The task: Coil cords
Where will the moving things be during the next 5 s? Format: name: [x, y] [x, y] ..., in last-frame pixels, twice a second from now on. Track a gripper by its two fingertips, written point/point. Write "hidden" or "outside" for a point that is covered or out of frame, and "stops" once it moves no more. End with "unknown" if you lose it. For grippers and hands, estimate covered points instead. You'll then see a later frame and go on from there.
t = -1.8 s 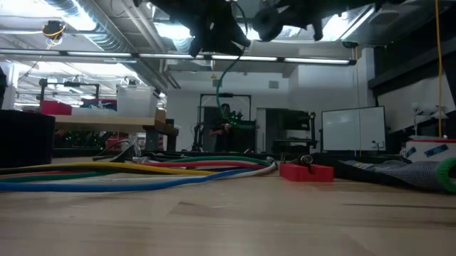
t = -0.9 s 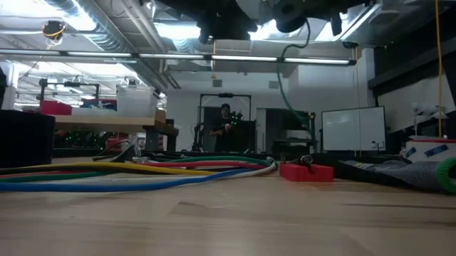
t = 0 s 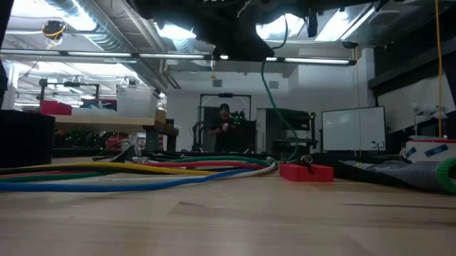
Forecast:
black spool: [266, 7] [266, 6] [273, 11] [276, 28] [280, 45] [277, 63] [275, 81] [261, 73] [248, 61] [249, 48] [253, 34]
green cord: [265, 83] [264, 84] [249, 85] [242, 92] [236, 99] [253, 103] [270, 107] [276, 101] [281, 97] [277, 97] [270, 92]
robot's left gripper: [266, 59]/[273, 56] [263, 68]/[263, 67] [250, 73]/[250, 73] [239, 67]/[239, 67] [231, 76]/[231, 76] [238, 62]/[238, 62] [249, 65]/[249, 65] [254, 58]/[254, 58] [258, 50]/[258, 50] [256, 55]/[256, 55] [254, 58]/[255, 57]
robot's right gripper: [273, 6]/[273, 6] [273, 3]/[273, 3] [275, 11]/[275, 11] [280, 36]/[280, 36] [282, 42]/[282, 42] [285, 59]/[285, 59] [281, 78]/[281, 78] [266, 67]/[266, 67] [255, 59]/[255, 59] [256, 41]/[256, 41] [261, 29]/[261, 29]

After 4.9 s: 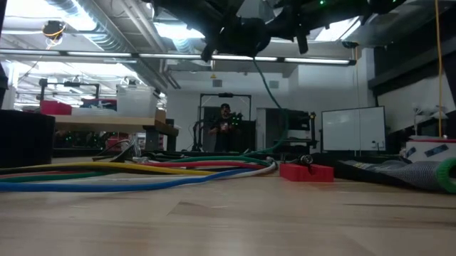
black spool: [252, 37] [256, 24] [269, 5] [269, 3] [269, 1] [269, 1] [273, 2] [284, 16] [292, 46] [294, 48] [289, 37]
green cord: [272, 97] [261, 72] [274, 72] [272, 73] [271, 73] [271, 75] [261, 76] [244, 77] [237, 77] stops
robot's left gripper: [255, 57]/[255, 56] [251, 62]/[256, 57] [258, 52]/[263, 46] [286, 39]/[291, 33] [288, 58]/[295, 54] [290, 59]/[293, 58] [275, 74]/[276, 74] [243, 78]/[243, 78] [239, 77]/[239, 77] stops
robot's right gripper: [261, 32]/[261, 32] [263, 23]/[263, 23] [276, 3]/[276, 3] outside outside outside outside [284, 9]/[284, 9] [292, 42]/[292, 42] [296, 47]/[296, 47] [288, 32]/[288, 32]

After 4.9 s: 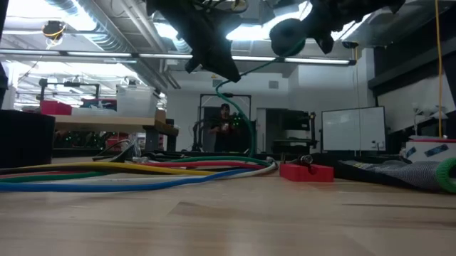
black spool: [288, 38] [291, 34] [300, 60] [288, 73] [265, 78] [249, 41] [252, 35] [261, 23] [261, 12] [269, 4] [270, 2]
green cord: [239, 75] [239, 77] [242, 76] [257, 81] [282, 88] [276, 85] [247, 84] [263, 75] [284, 63] [293, 64] [289, 63]
robot's left gripper: [237, 80]/[237, 80] [236, 81]/[236, 81] [237, 81]/[237, 81] [257, 58]/[257, 58] [265, 44]/[265, 44] [268, 42]/[268, 42] [264, 52]/[264, 52] [262, 55]/[265, 53] [262, 54]/[267, 49] [267, 53]/[272, 47] [287, 58]/[292, 54]
robot's right gripper: [290, 36]/[290, 36] [291, 31]/[291, 31] [302, 60]/[302, 60] [295, 80]/[295, 80] [269, 74]/[269, 74] [255, 40]/[255, 40] [260, 31]/[260, 31] [269, 23]/[269, 23] [268, 14]/[268, 14] outside outside

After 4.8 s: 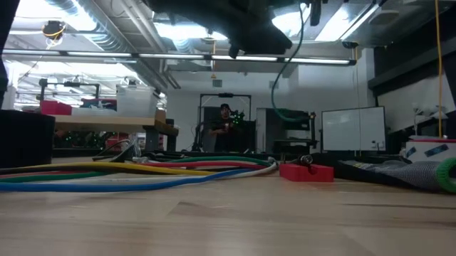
black spool: [271, 2] [269, 1] [269, 1] [268, 1] [271, 1] [289, 18] [306, 50] [311, 85] [297, 103] [266, 75] [269, 55]
green cord: [287, 63] [291, 63] [289, 60] [288, 58] [284, 60] [269, 82] [263, 95] [274, 95] [284, 98] [276, 77] [266, 74]
robot's left gripper: [284, 51]/[289, 47] [290, 58]/[294, 56] [292, 47]/[297, 45] [293, 47]/[298, 44] [290, 58]/[290, 58] [263, 92]/[263, 92] [248, 106]/[248, 106] [261, 92]/[261, 92] [274, 69]/[274, 69] [284, 56]/[284, 56] [277, 68]/[277, 68]
robot's right gripper: outside outside outside outside outside [289, 11]/[289, 11] [305, 47]/[305, 47] [310, 81]/[310, 81] [297, 96]/[298, 96] [270, 71]/[270, 71] [273, 50]/[273, 50]

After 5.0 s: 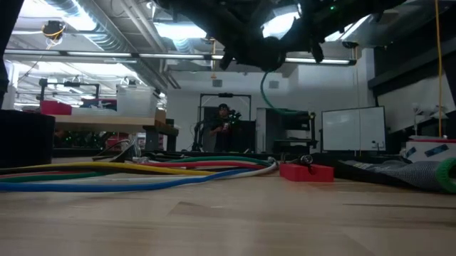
black spool: [269, 55] [276, 49] [277, 45] [277, 40] [275, 32] [274, 24] [274, 18] [274, 11] [272, 8] stops
green cord: [266, 74] [268, 72] [268, 70] [272, 62] [293, 33] [304, 16] [300, 16] [296, 17] [296, 15] [295, 15] [293, 17]
robot's left gripper: [277, 68]/[277, 68] [276, 69]/[276, 69] [274, 72]/[276, 71] [274, 73]/[278, 70] [273, 74]/[277, 70] [247, 98]/[251, 95] [282, 60]/[287, 54] [295, 34]/[300, 28] [295, 28]/[301, 23] [296, 42]/[301, 37] [298, 42]/[298, 42]
robot's right gripper: [273, 50]/[273, 50] [279, 41]/[279, 41] [281, 43]/[281, 43] [279, 34]/[279, 34] [277, 26]/[277, 26] [276, 25]/[276, 25] [273, 26]/[273, 26] [271, 11]/[271, 11] [271, 4]/[271, 4] stops

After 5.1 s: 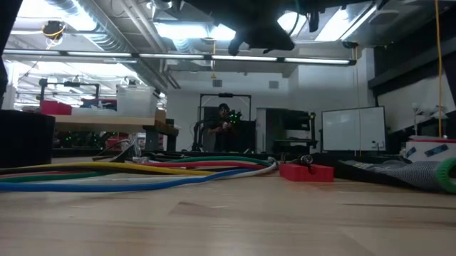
black spool: [274, 6] [282, 23] [290, 39] [289, 34] [304, 58] [296, 76] [290, 79] [284, 82] [278, 82] [274, 77] [272, 74]
green cord: [293, 18] [290, 36] [286, 53] [285, 50] [291, 67] [286, 70] [282, 72] [278, 75] [272, 76] [267, 73] [265, 70]
robot's left gripper: [294, 46]/[294, 45] [270, 75]/[270, 75] [269, 77]/[269, 76] [271, 76]/[271, 76] [267, 80]/[267, 80] [271, 71]/[271, 71] [273, 69]/[273, 69] [273, 67]/[273, 67] [273, 66]/[275, 65] [278, 59]/[280, 57] [272, 44]/[273, 43]
robot's right gripper: [274, 2]/[274, 2] [290, 12]/[290, 12] [298, 46]/[298, 46] [290, 31]/[290, 31] [304, 54]/[304, 54] [297, 71]/[297, 71] [288, 81]/[288, 81] [282, 78]/[282, 78] [281, 77]/[281, 77] [276, 69]/[276, 69] [276, 69]/[276, 69]

